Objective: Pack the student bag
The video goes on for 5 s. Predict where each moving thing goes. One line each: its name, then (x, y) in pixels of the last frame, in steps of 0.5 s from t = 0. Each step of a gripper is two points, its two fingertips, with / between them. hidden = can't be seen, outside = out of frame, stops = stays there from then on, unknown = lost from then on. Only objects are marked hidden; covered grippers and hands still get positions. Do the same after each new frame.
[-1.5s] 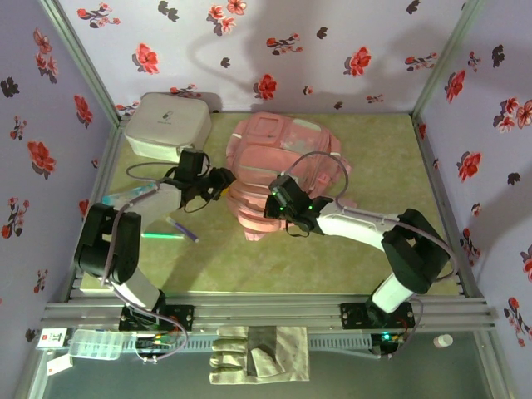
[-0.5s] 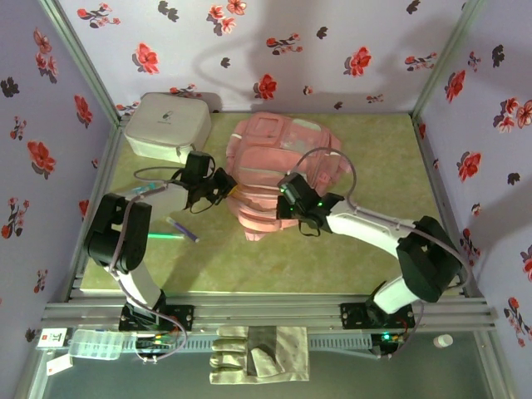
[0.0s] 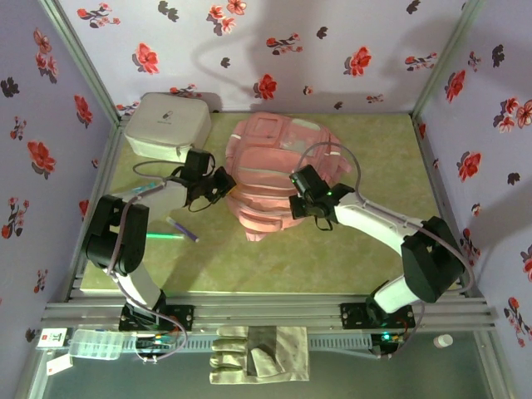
robot's left gripper: (234, 185)/(234, 184) (233, 185)/(234, 184) (233, 184)/(233, 184) (235, 184)/(236, 184) (236, 184)/(236, 184) (234, 184)/(234, 184) (227, 182)/(237, 176) (222, 181)/(236, 174) (235, 169)/(249, 164) (250, 161)/(264, 158) (261, 151)/(274, 148)
robot's right gripper: (301, 204)/(301, 203) (316, 192)/(316, 191) (321, 183)/(322, 183) (325, 177)/(328, 176) (328, 170)/(333, 169) (339, 161)/(350, 162) (314, 164)/(332, 168) (292, 163)/(308, 167) (291, 169)/(308, 173) (292, 188)/(308, 190) (295, 171)/(313, 173)

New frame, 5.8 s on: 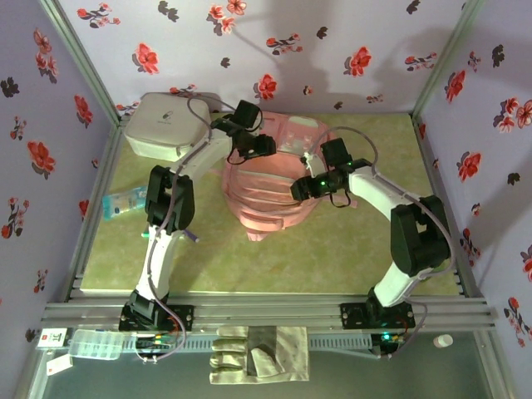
robot's left gripper: (259, 155)/(271, 152) (259, 154)/(270, 152) (271, 153)/(281, 151) (285, 161)/(292, 160) (285, 162)/(292, 160) (275, 151)/(289, 147) (256, 191)/(275, 189) (280, 205)/(291, 205) (281, 199)/(289, 200) (280, 199)/(283, 199) (281, 200)/(282, 200)
robot's right gripper: (293, 194)/(306, 191) (303, 192)/(308, 191) (304, 194)/(304, 194) (302, 195)/(302, 195) (283, 202)/(284, 202) (294, 190)/(309, 191) (302, 183)/(314, 190) (297, 183)/(303, 188) (296, 183)/(299, 185) stops

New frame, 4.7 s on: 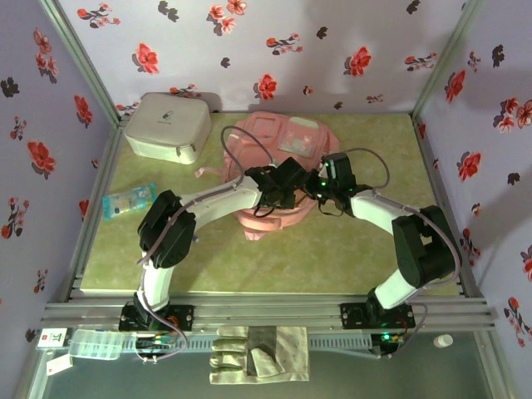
pink backpack: (278, 170) (279, 170) (280, 170) (284, 174) (285, 176) (284, 176) (285, 177) (288, 176) stops
robot's left gripper: (280, 199)/(283, 199) (279, 201)/(280, 201) (252, 195)/(253, 195) (269, 198)/(270, 198) (272, 199)/(272, 199) (270, 200)/(270, 200) (252, 193)/(252, 193) (248, 184)/(248, 184) (249, 175)/(249, 175) (236, 161)/(244, 167) (195, 177)/(217, 176)
robot's right gripper: (296, 183)/(298, 184) (299, 184)/(300, 185) (305, 182)/(307, 184) (312, 178)/(320, 189) (311, 185)/(316, 193) (315, 184)/(316, 186) (318, 183)/(319, 185) (319, 183)/(319, 184) (319, 182)/(320, 184) (316, 183)/(318, 185) (306, 187)/(307, 189)

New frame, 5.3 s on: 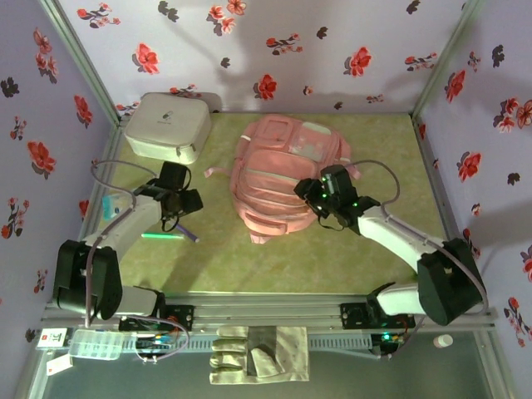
purple marker: (183, 229) (183, 229) (183, 229) (184, 228) (188, 219) (191, 210) (206, 199) (229, 187) (245, 176) hidden (259, 161)
robot's left gripper: (173, 211)/(194, 202) (169, 224)/(181, 216) (174, 224)/(181, 219) (179, 224)/(181, 222) (183, 197)/(185, 195) (185, 196)/(187, 195) (188, 196)/(190, 194) (217, 178)/(218, 177) (243, 165)/(244, 163) (248, 159)/(252, 150) (229, 164)/(237, 154)
robot's right gripper: (298, 189)/(307, 198) (310, 184)/(327, 194) (310, 185)/(327, 195) (307, 179)/(328, 188) (285, 181)/(303, 173) (277, 196)/(286, 186) (282, 184)/(283, 183) (277, 169)/(277, 169) (271, 156)/(271, 155) stops

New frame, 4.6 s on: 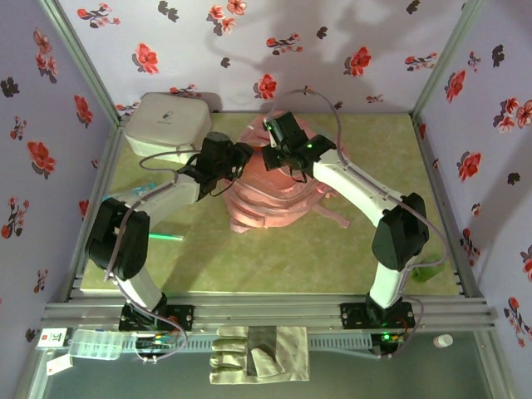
green marker: (162, 236) (162, 236) (162, 236) (162, 236) (162, 236) (163, 235) (162, 237) (174, 218) (217, 187) (255, 173) (271, 171)
robot's left gripper: (247, 161)/(252, 151) (225, 162)/(230, 154) (220, 167)/(227, 160) (159, 235)/(175, 220) (151, 247)/(163, 236) (154, 239)/(164, 229) (158, 236)/(161, 233) (169, 218)/(171, 215) (215, 184)/(217, 182) (253, 170)/(255, 168) (261, 166)/(265, 159)

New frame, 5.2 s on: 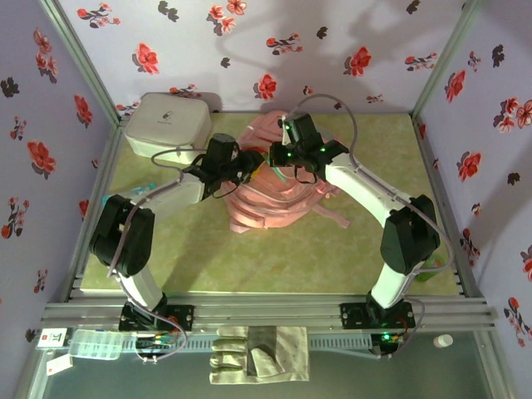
pink backpack: (283, 170) (283, 170) (283, 170) (283, 170) (295, 173) stops
robot's left gripper: (258, 167)/(263, 160) (219, 172)/(229, 161) (210, 179)/(224, 170) (223, 185)/(231, 180) (254, 208)/(260, 204) (245, 200)/(265, 199) (246, 168)/(261, 185) (250, 165)/(259, 183) (256, 171)/(258, 187) (258, 173)/(259, 179) (258, 180)/(258, 180)
robot's right gripper: (273, 153)/(274, 153) (269, 163)/(274, 163) (271, 168)/(289, 167) (275, 176)/(293, 178) (302, 174)/(319, 180) (334, 169)/(351, 179) (334, 179)/(354, 192) (333, 190)/(347, 202) (333, 186)/(344, 196) (334, 185)/(344, 196) (328, 197)/(339, 209)

